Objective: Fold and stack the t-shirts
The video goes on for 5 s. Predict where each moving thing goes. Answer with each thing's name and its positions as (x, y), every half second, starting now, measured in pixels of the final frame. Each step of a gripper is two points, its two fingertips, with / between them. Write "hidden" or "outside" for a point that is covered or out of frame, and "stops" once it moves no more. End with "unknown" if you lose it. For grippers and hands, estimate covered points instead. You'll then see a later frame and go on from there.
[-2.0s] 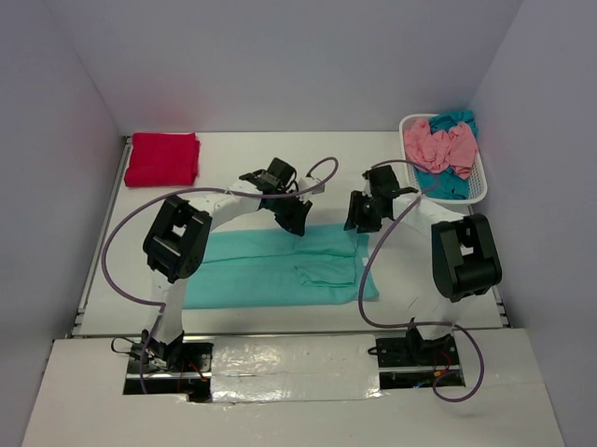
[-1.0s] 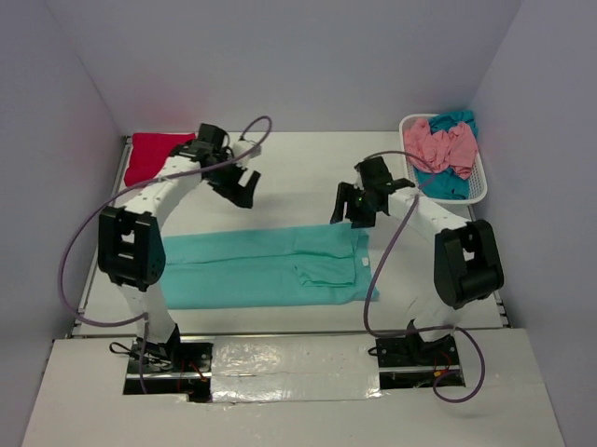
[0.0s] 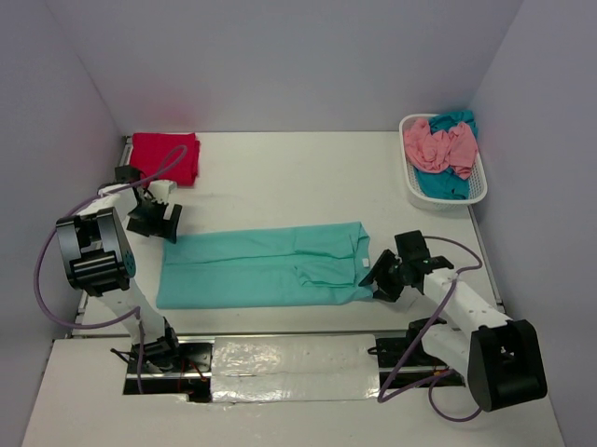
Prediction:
light turquoise t-shirt: (271, 268) (268, 250) (272, 229) (276, 222) (276, 221) (276, 221) (277, 224) (279, 228) (289, 240) stops
robot's left gripper: (149, 235)/(175, 241) (150, 234)/(175, 240) (149, 226)/(174, 233) (157, 219)/(181, 227) (96, 134)/(135, 139) (109, 214)/(147, 219) (111, 217)/(147, 225) (139, 210)/(167, 219) (228, 211)/(241, 236) (237, 278)/(219, 299) (247, 297)/(235, 305)
robot's right gripper: (361, 284)/(371, 294) (368, 265)/(368, 265) (348, 171)/(354, 174) (346, 150)/(369, 159) (311, 187)/(335, 191) (263, 291)/(285, 298) (242, 291)/(260, 300) (263, 311)/(263, 311) (298, 327)/(298, 327) (303, 325)/(310, 327) (304, 328)/(312, 331)

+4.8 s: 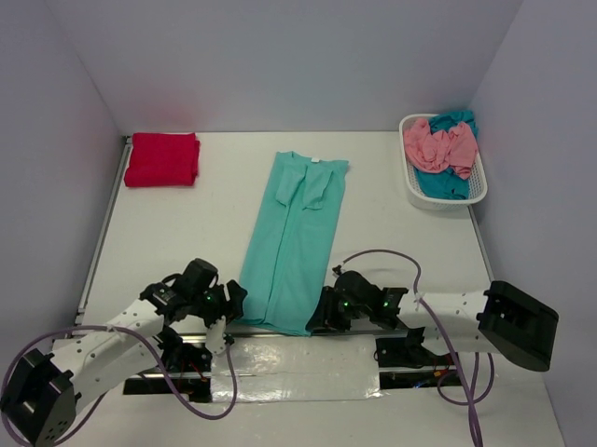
light turquoise t-shirt: (293, 242) (294, 241) (297, 232) (298, 214) (298, 209) (297, 206) (297, 202) stops
robot's left gripper: (246, 295)/(230, 306) (241, 307)/(241, 307) (252, 278)/(252, 278) (259, 228)/(259, 228) (262, 210)/(262, 210) (263, 205)/(264, 207) (254, 166)/(267, 183) (239, 170)/(255, 181) (220, 183)/(235, 194) (233, 209)/(230, 235) (247, 214)/(239, 235)
robot's right gripper: (307, 327)/(314, 330) (308, 333)/(308, 333) (316, 317)/(316, 317) (332, 256)/(332, 256) (328, 230)/(328, 230) (328, 221)/(337, 226) (336, 203)/(341, 203) (289, 228)/(289, 228) (292, 201)/(292, 201) (321, 180)/(330, 182) (307, 259)/(323, 263)

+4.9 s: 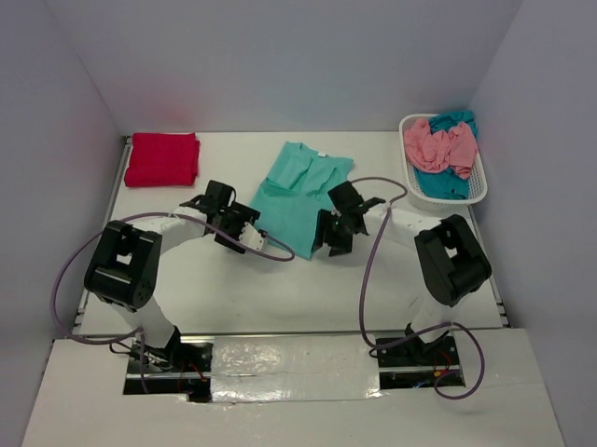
light turquoise t-shirt: (296, 200) (298, 198) (299, 200) (295, 220) (288, 249) (286, 242) (285, 237) (284, 235) (284, 233) (282, 226) (281, 223)
robot's left gripper: (246, 215)/(238, 237) (244, 218)/(242, 223) (243, 222)/(243, 222) (244, 253)/(244, 253) (250, 259)/(250, 259) (241, 221)/(241, 221) (242, 206)/(247, 213) (234, 183)/(236, 185) (254, 215)/(254, 215) (248, 186)/(251, 188) (224, 181)/(241, 187)
robot's right gripper: (313, 249)/(329, 253) (296, 251)/(309, 257) (300, 250)/(300, 250) (313, 273)/(313, 273) (328, 268)/(328, 268) (317, 228)/(317, 228) (317, 210)/(325, 214) (333, 197)/(333, 197) (313, 218)/(313, 218) (318, 204)/(318, 204) (337, 205)/(340, 206)

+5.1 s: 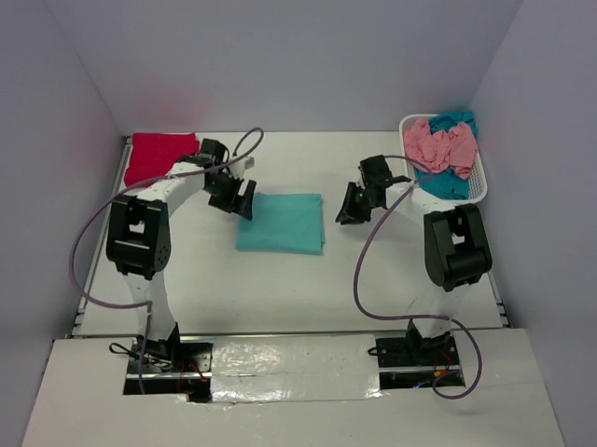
light turquoise t-shirt: (281, 223) (282, 223) (276, 211) (236, 180) (203, 159) (176, 144) (170, 147) (165, 150) stops
robot's left gripper: (231, 211)/(250, 217) (243, 229)/(258, 229) (252, 224)/(252, 224) (204, 164)/(204, 164) (176, 144)/(176, 144) (142, 132)/(142, 132) (135, 152)/(135, 152) (109, 151)/(134, 154) (119, 143)/(151, 146) (208, 163)/(230, 177) (194, 158)/(217, 172)
robot's right gripper: (337, 220)/(341, 222) (334, 236)/(338, 238) (335, 233)/(340, 234) (338, 230)/(342, 232) (340, 238)/(345, 239) (340, 240)/(345, 241) (338, 234)/(344, 236) (334, 219)/(347, 222) (390, 117)/(410, 125) (422, 146)/(438, 156) (431, 152)/(431, 152)

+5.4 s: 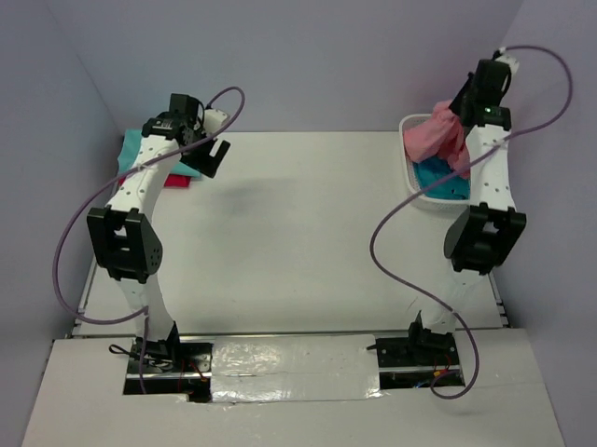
pink t-shirt: (441, 138) (414, 182) (361, 215) (266, 230) (262, 235) (257, 229) (247, 216) (237, 209) (244, 225) (261, 241) (266, 232)
robot's left gripper: (190, 160)/(215, 174) (180, 166)/(209, 178) (136, 181)/(171, 187) (130, 166)/(166, 171) (172, 228)/(197, 240) (203, 265)/(212, 270) (165, 196)/(165, 196) (101, 70)/(101, 70) (243, 140)/(257, 155) (258, 129)/(271, 145) (203, 280)/(209, 296)
robot's right gripper: (460, 104)/(460, 104) (481, 71)/(481, 71) (334, 135)/(334, 135) (311, 157)/(333, 161) (314, 171)/(320, 170) (315, 195)/(321, 194) (329, 210)/(329, 210) (327, 236)/(327, 236) (330, 214)/(341, 223) (346, 195)/(352, 196) (355, 228)/(367, 231)

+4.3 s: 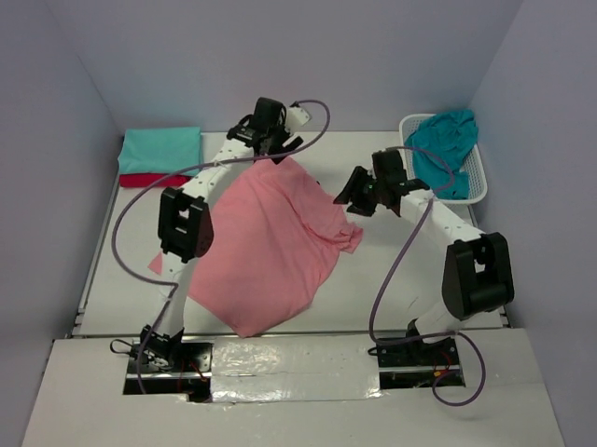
pink t-shirt: (259, 245) (264, 236) (268, 228) (273, 217) (279, 206) (282, 199) (276, 184) (282, 175) (288, 166) (298, 139) (313, 181)
robot's left gripper: (262, 130)/(280, 151) (226, 237)/(233, 254) (205, 244)/(212, 257) (229, 175)/(242, 191) (229, 236)/(234, 252) (236, 243)/(239, 251) (221, 201)/(221, 201) (190, 143)/(190, 143) (209, 96)/(209, 96) (195, 81)/(195, 81) (238, 247)/(234, 275)
robot's right gripper: (336, 202)/(347, 209) (350, 215)/(364, 217) (355, 231)/(355, 231) (350, 240)/(354, 241) (348, 249)/(360, 252) (339, 237)/(358, 240) (352, 234)/(352, 234) (384, 165)/(384, 165) (369, 74)/(369, 74) (383, 94)/(383, 94) (358, 241)/(358, 241)

